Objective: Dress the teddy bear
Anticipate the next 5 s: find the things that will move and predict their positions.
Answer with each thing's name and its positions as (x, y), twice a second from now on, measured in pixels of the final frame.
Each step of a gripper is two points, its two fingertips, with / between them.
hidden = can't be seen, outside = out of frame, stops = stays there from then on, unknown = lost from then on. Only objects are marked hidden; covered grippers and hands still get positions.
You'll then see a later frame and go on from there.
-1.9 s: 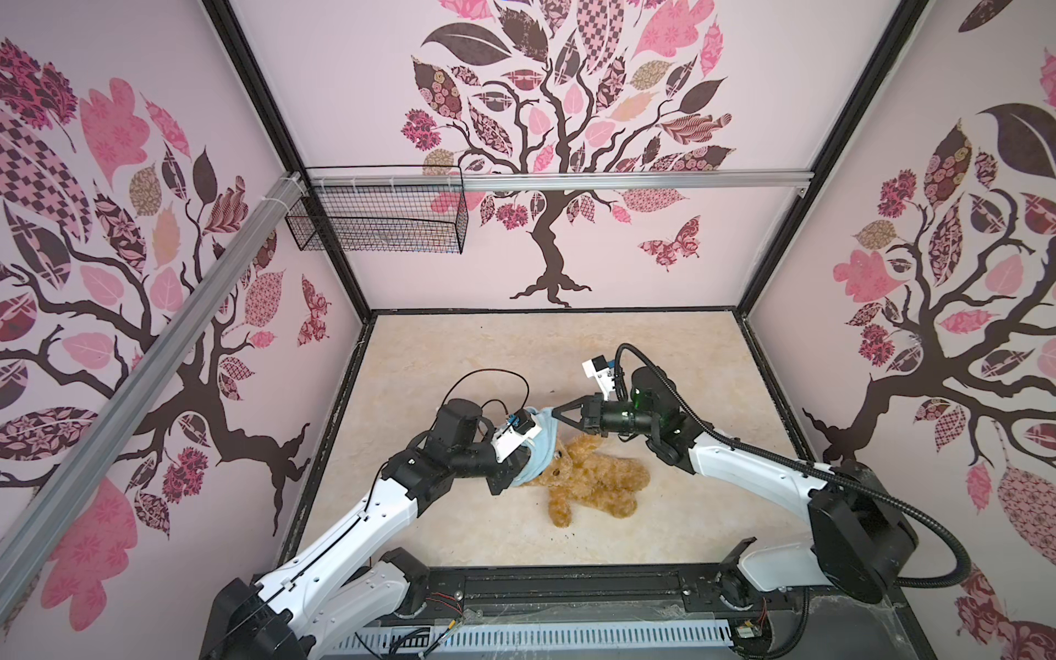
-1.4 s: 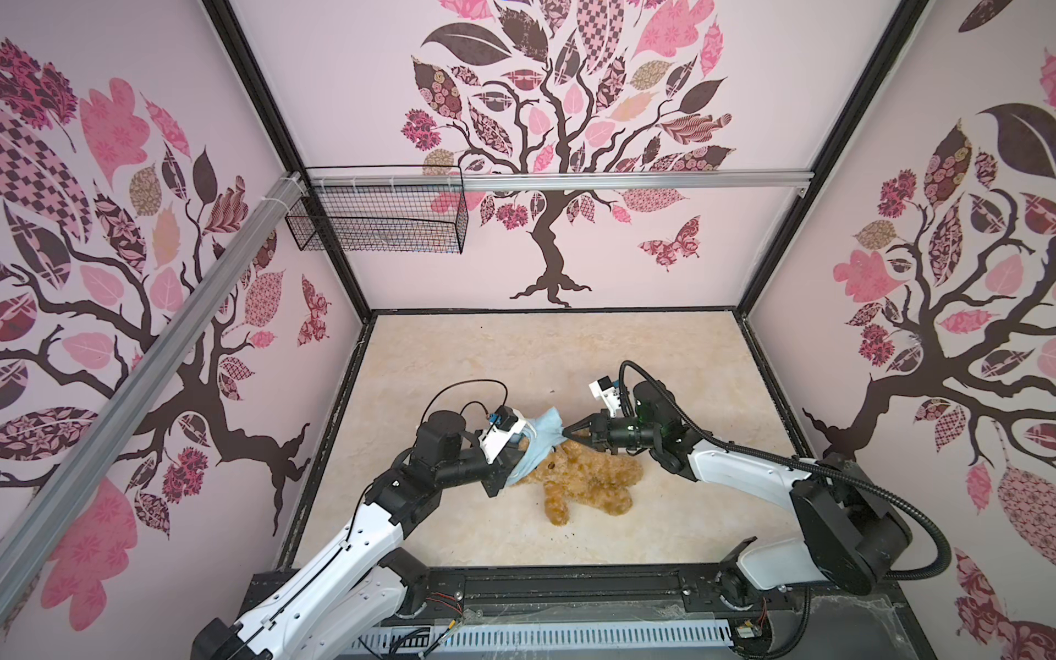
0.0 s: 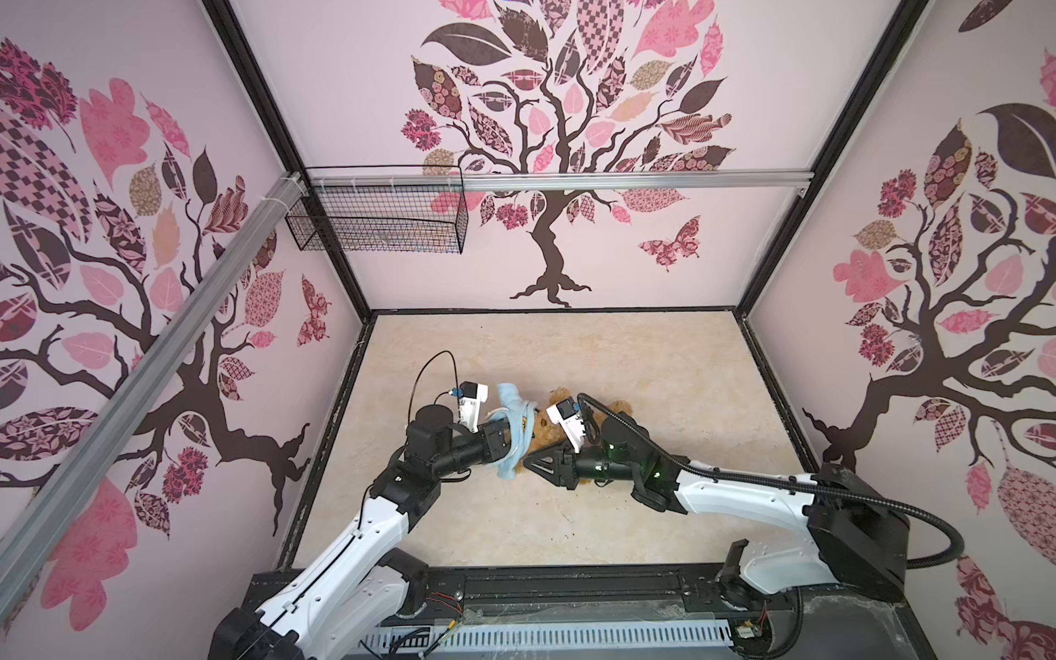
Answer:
robot's right gripper: (523, 463)/(528, 458) (519, 460)/(522, 456) (517, 455)/(518, 454) (531, 464)/(531, 464) (553, 463)/(554, 463) (556, 446)/(557, 446) (542, 469)/(544, 467) (544, 468)/(550, 463) (539, 459)/(546, 450) (544, 453)/(545, 452) (565, 449)/(565, 449)

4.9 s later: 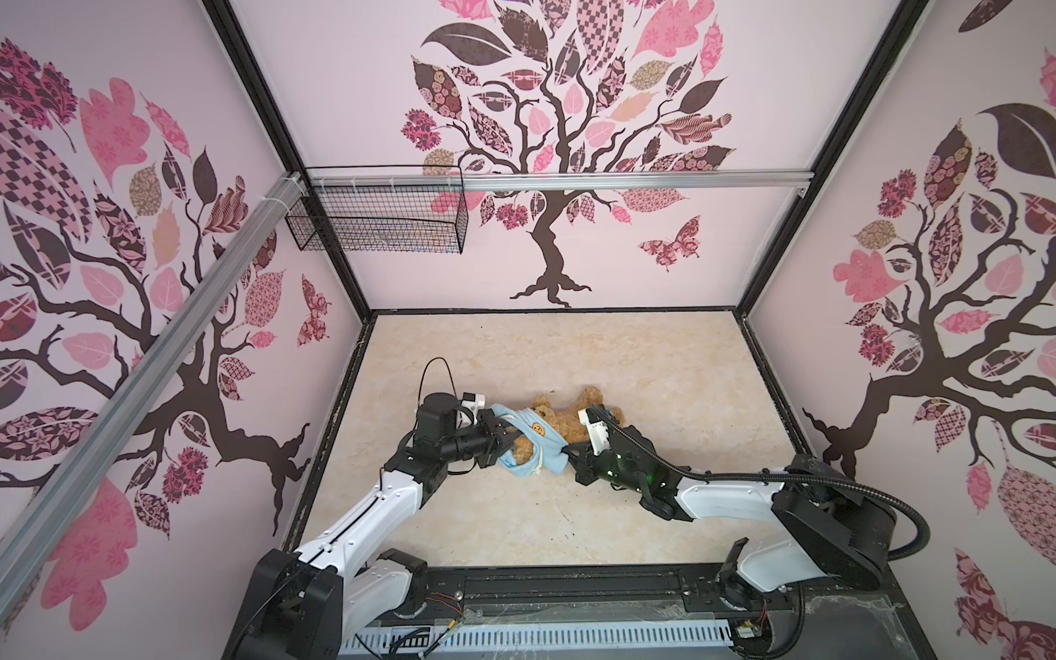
brown teddy bear: (561, 427) (566, 428) (569, 438) (568, 434) (567, 432) (565, 434) (562, 438) (559, 452) (573, 454) stops
robot's right gripper: (563, 449)/(564, 448) (571, 449)/(575, 447) (586, 432)/(594, 424) (561, 413)/(565, 412) (544, 422)/(549, 422) (543, 415)/(544, 415) (569, 415)/(569, 415) (569, 424)/(569, 424) (588, 420)/(594, 415) (578, 406)/(587, 401) (565, 414)/(566, 414)

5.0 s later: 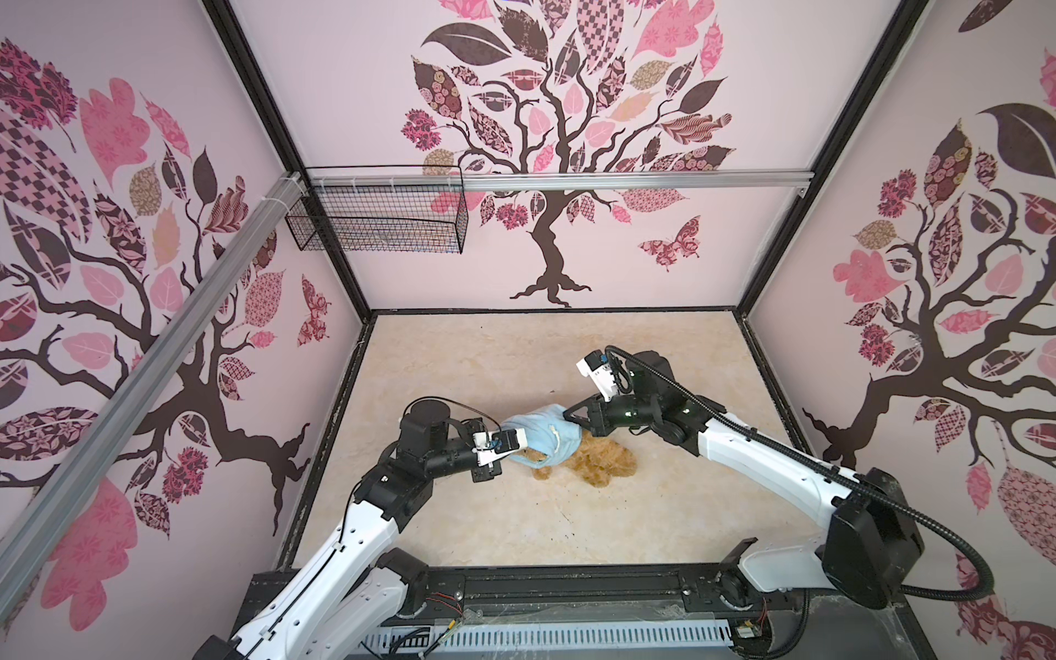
brown teddy bear: (574, 450) (577, 459) (580, 465) (581, 467) (578, 459) (564, 437) (547, 422) (542, 418) (538, 415) (540, 416) (543, 426)
light blue hoodie: (544, 434) (552, 440) (555, 446) (553, 450) (556, 444) (544, 431) (529, 431) (523, 428) (520, 427) (524, 429) (535, 439)
robot's left gripper: (527, 439)/(527, 442) (527, 450)/(528, 453) (528, 453)/(529, 455) (528, 454)/(529, 457) (526, 451)/(527, 454) (516, 431)/(517, 433) (506, 422)/(507, 421) (502, 419)/(502, 418) (501, 424)/(502, 422) stops
robot's right gripper: (565, 414)/(566, 414) (598, 425)/(599, 425) (580, 403)/(590, 390) (542, 433)/(544, 428) (562, 409)/(563, 409) (586, 397)/(598, 394) (539, 479)/(550, 464) (513, 491)/(526, 476) (501, 470)/(515, 459) (518, 450)/(519, 449) (544, 468)/(544, 468)

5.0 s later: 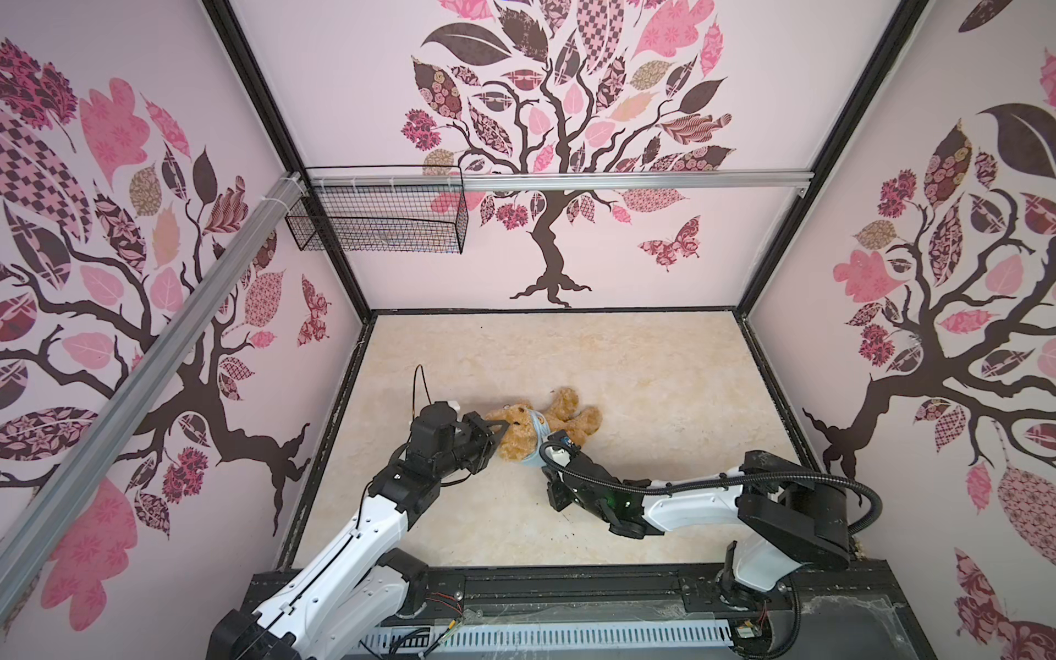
light blue hoodie: (535, 439) (534, 432) (538, 433) (541, 437) (544, 440) (546, 438) (548, 436) (548, 435) (550, 432) (551, 428) (559, 437)
robot's right gripper: (544, 468)/(544, 468) (558, 462)/(565, 454) (567, 463)/(570, 461) (547, 453)/(549, 451) (559, 466)/(564, 461) (555, 457)/(557, 455) (558, 450)/(560, 448) (556, 453)/(559, 450) (553, 450)/(558, 446) (555, 435)/(556, 435) (587, 439)/(587, 438)

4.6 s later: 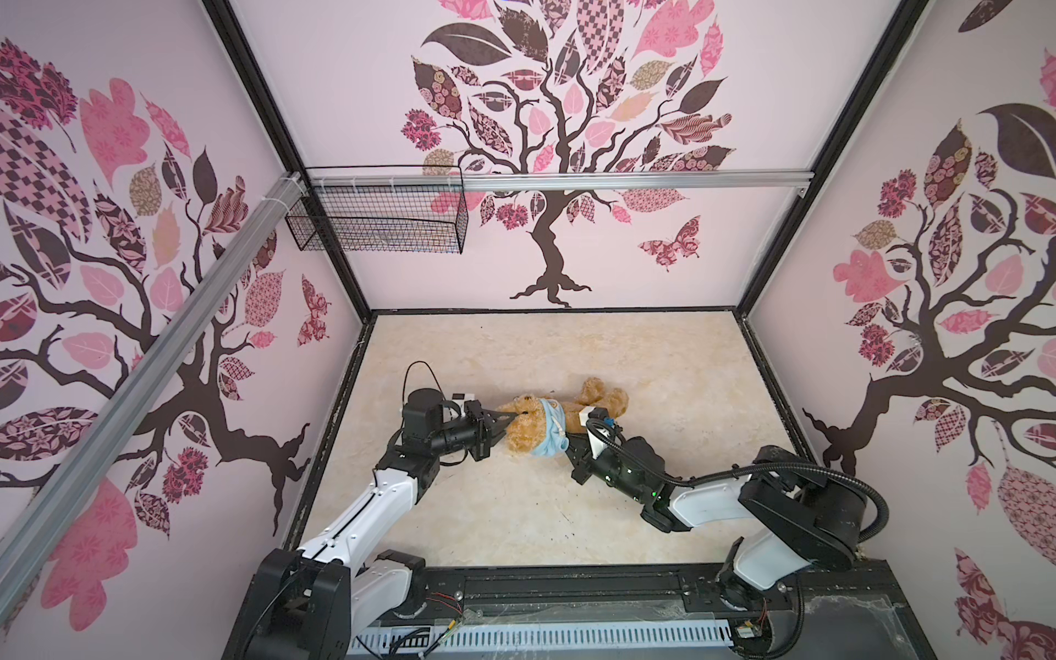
brown teddy bear: (559, 417) (559, 429) (571, 434) (573, 440) (575, 445) (578, 450) (583, 451) stops
light blue hoodie: (551, 427) (561, 439) (579, 446) (577, 452) (575, 458) (575, 462) (578, 461) (582, 459) (582, 459) (582, 459) (588, 447)
robot's left gripper: (519, 421)/(519, 419) (509, 427)/(510, 426) (521, 433)/(523, 433) (527, 437)/(528, 436) (521, 448)/(532, 441) (526, 451)/(539, 433) (534, 451)/(542, 442) stops
robot's right gripper: (557, 435)/(558, 434) (593, 440)/(593, 440) (610, 445)/(611, 445) (616, 434)/(624, 432) (579, 443)/(579, 442) (583, 474)/(584, 474) (587, 472)/(587, 472) (597, 446)/(605, 442) (587, 444)/(593, 441) (583, 439)/(583, 439) (609, 421)/(610, 421)

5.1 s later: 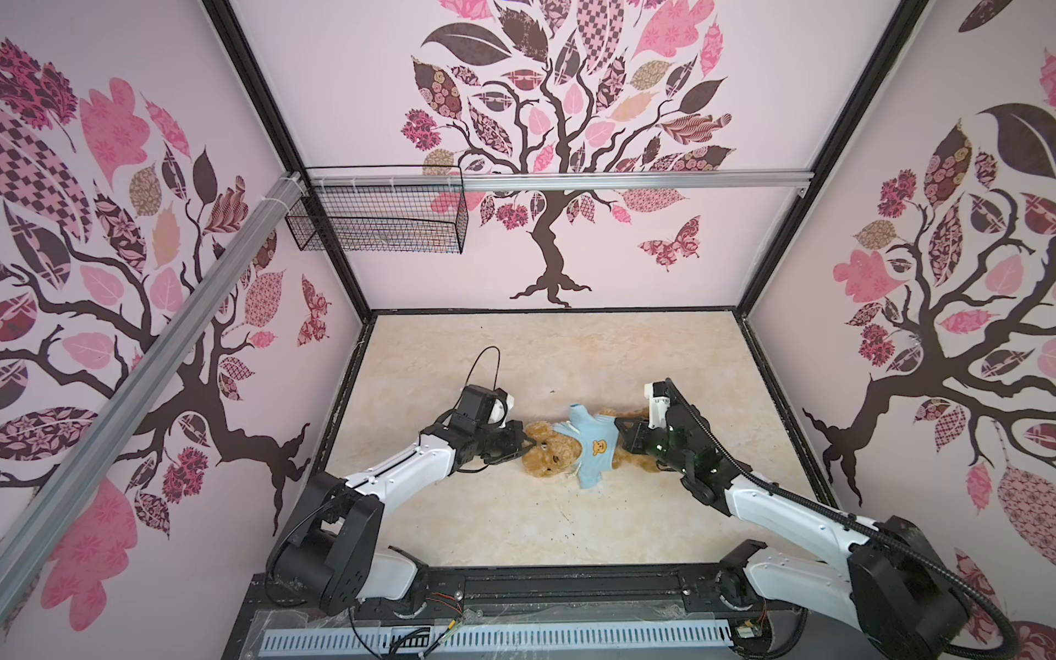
brown teddy bear: (587, 447) (586, 446) (587, 446) (587, 446) (586, 445) (585, 442) (582, 442) (576, 433) stops
light blue hoodie: (589, 444) (590, 441) (590, 441) (590, 440) (592, 436) (589, 435) (585, 432) (586, 426) (587, 422) (586, 423) (581, 429)
robot's left gripper: (531, 445)/(532, 445) (529, 446)/(530, 445) (532, 449)/(533, 448) (535, 452)/(536, 452) (529, 443)/(530, 443) (529, 445)/(531, 444) (527, 449)/(537, 444) (511, 459)/(542, 453) (534, 460)/(566, 459) (554, 444)/(556, 443) (542, 439)/(543, 437)
robot's right gripper: (618, 419)/(618, 419) (626, 422)/(627, 423) (608, 421)/(609, 421) (602, 414)/(603, 414) (625, 413)/(625, 413) (621, 408)/(627, 411) (590, 425)/(598, 424) (584, 401)/(590, 402) (582, 401)/(587, 402) (589, 403)/(597, 404) (611, 440)/(620, 438)

